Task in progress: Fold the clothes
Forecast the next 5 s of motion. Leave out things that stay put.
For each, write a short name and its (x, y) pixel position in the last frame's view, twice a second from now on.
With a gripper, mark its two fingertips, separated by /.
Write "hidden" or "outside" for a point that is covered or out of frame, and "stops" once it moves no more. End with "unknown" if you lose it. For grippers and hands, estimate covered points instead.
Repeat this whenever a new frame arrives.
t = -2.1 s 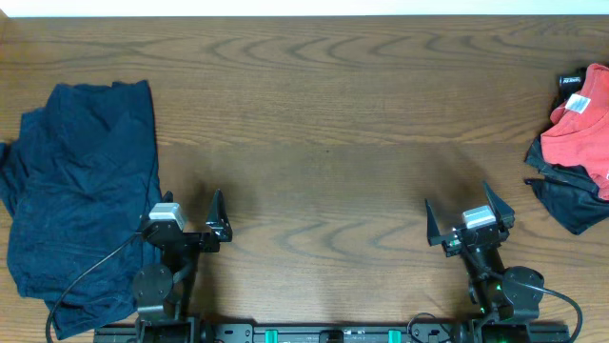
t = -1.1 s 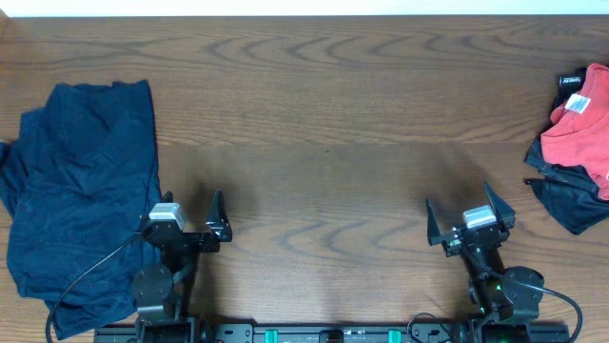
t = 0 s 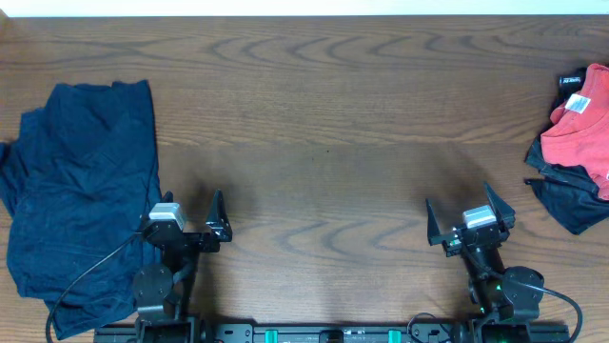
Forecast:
robot's left gripper: (173, 194)/(220, 193) (173, 194)/(220, 193) (173, 194)/(220, 193) (173, 194)/(220, 193) (173, 194)/(220, 193) (173, 194)/(220, 193) (174, 194)/(220, 193) (158, 179)/(210, 176) (169, 171)/(220, 167) (162, 169)/(209, 156) (96, 183)/(134, 147)

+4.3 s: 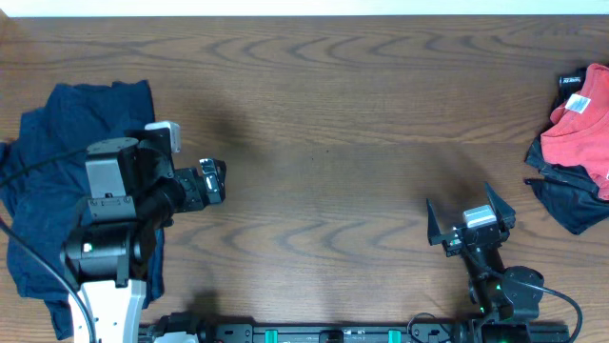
robot's left gripper: (175, 170)/(223, 164) (121, 169)/(163, 141) (74, 211)/(104, 167) (94, 228)/(120, 186) (65, 243)/(79, 195) (42, 266)/(39, 220) (10, 274)/(8, 227) (12, 307)/(10, 259) (34, 301)/(32, 255) (35, 271)/(35, 269) (12, 253)/(11, 252)

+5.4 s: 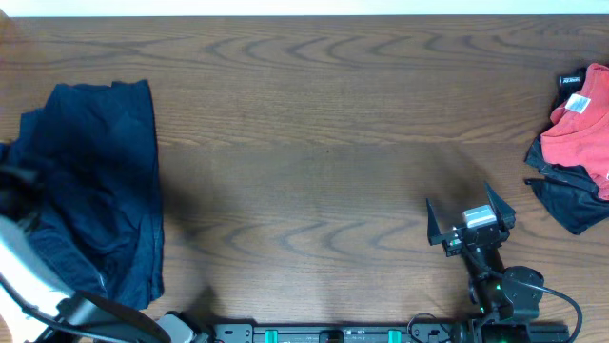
navy blue shorts: (88, 191) (127, 179) (164, 171) (193, 167) (201, 166) (223, 167) (260, 173) (276, 176) stops
robot's left gripper: (36, 186)/(37, 185) (170, 134)/(171, 133) (262, 126)/(263, 126) (299, 122)/(300, 122) (300, 123)/(301, 123) (343, 138)/(344, 138) (377, 158)/(383, 161) (344, 138)/(379, 150) (232, 110)/(269, 105) (204, 127)/(241, 122) (202, 130)/(235, 125)
robot's right gripper: (429, 199)/(482, 183) (429, 199)/(482, 183) (429, 199)/(482, 183) (429, 199)/(482, 183) (430, 199)/(483, 183) (401, 220)/(445, 188) (382, 257)/(406, 214) (381, 265)/(399, 222) (386, 238)/(410, 214) (399, 209)/(431, 204) (409, 184)/(448, 183)

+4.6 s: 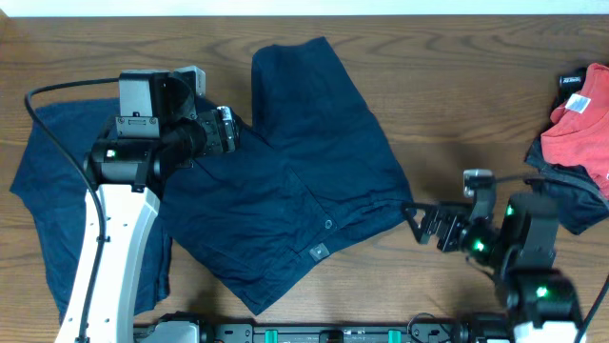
navy blue shorts: (276, 176) (276, 176) (276, 176) (276, 176) (276, 176) (276, 176) (275, 176) (277, 174) (292, 161) (331, 139) (346, 134)
robot's left gripper: (204, 127)/(241, 122) (206, 131)/(229, 127) (185, 138)/(205, 132) (167, 141)/(190, 132) (165, 149)/(188, 139) (166, 153)/(189, 143) (167, 152)/(190, 142) (168, 151)/(190, 141) (175, 151)/(196, 141) (206, 153)/(228, 146) (219, 150)/(242, 145)
robot's right gripper: (404, 204)/(439, 204) (405, 187)/(443, 185) (414, 189)/(457, 189) (400, 196)/(440, 190) (397, 196)/(440, 199) (363, 201)/(403, 199) (377, 197)/(418, 196) (389, 197)/(390, 197) (416, 161)/(416, 161) (448, 104)/(448, 104) (441, 99)/(485, 112)

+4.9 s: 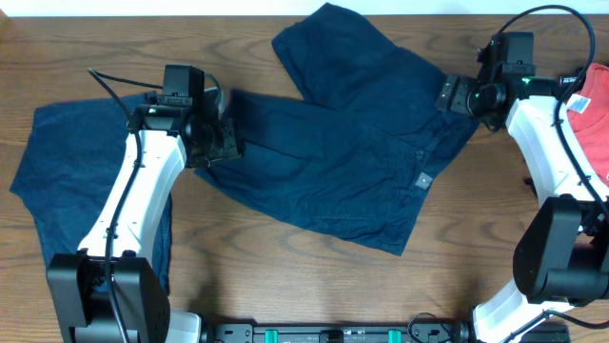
navy blue shorts: (346, 134) (347, 134) (347, 134) (347, 134) (347, 134) (347, 134) (346, 134) (346, 134) (346, 134) (348, 125) (334, 109)
robot's left gripper: (221, 151)/(244, 146) (204, 155)/(229, 150) (200, 162)/(225, 154) (201, 161)/(227, 154) (202, 161)/(227, 154) (202, 162)/(228, 155) (194, 159)/(227, 151) (185, 169)/(216, 158) (212, 171)/(213, 170) (212, 165)/(212, 165) (195, 132)/(196, 132)
robot's right gripper: (441, 96)/(483, 109) (385, 113)/(430, 116) (340, 199)/(383, 195) (363, 232)/(410, 234) (364, 254)/(408, 260) (366, 248)/(396, 252) (380, 248)/(380, 248) (380, 248)/(380, 248) (379, 248)/(379, 248) (380, 225)/(380, 225) (411, 169)/(411, 169)

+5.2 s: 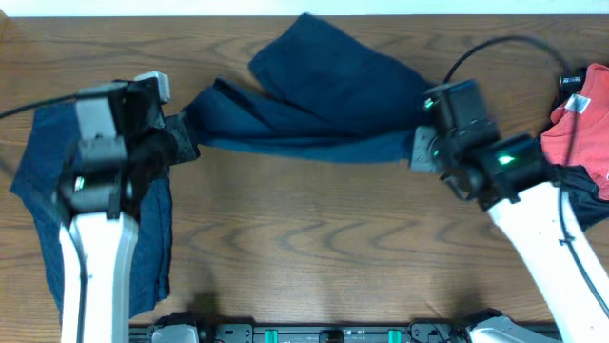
navy blue shorts: (324, 102) (347, 133) (361, 158) (337, 161) (308, 82) (322, 58) (341, 84) (335, 31) (325, 26) (325, 62) (323, 81)
robot's left gripper: (192, 125)/(193, 125) (176, 131)/(177, 131) (129, 134)/(131, 134) (156, 87)/(157, 87) outside outside (204, 25)/(205, 25) outside outside (196, 40)/(197, 39) (217, 92)/(218, 91)
robot's right gripper: (431, 143)/(431, 143) (480, 98)/(480, 98) (525, 100)/(525, 100) (459, 101)/(459, 101) (444, 3)/(444, 3) (472, 8)/(472, 8) (428, 46)/(428, 46) outside outside (411, 59)/(411, 59) (394, 99)/(394, 99)

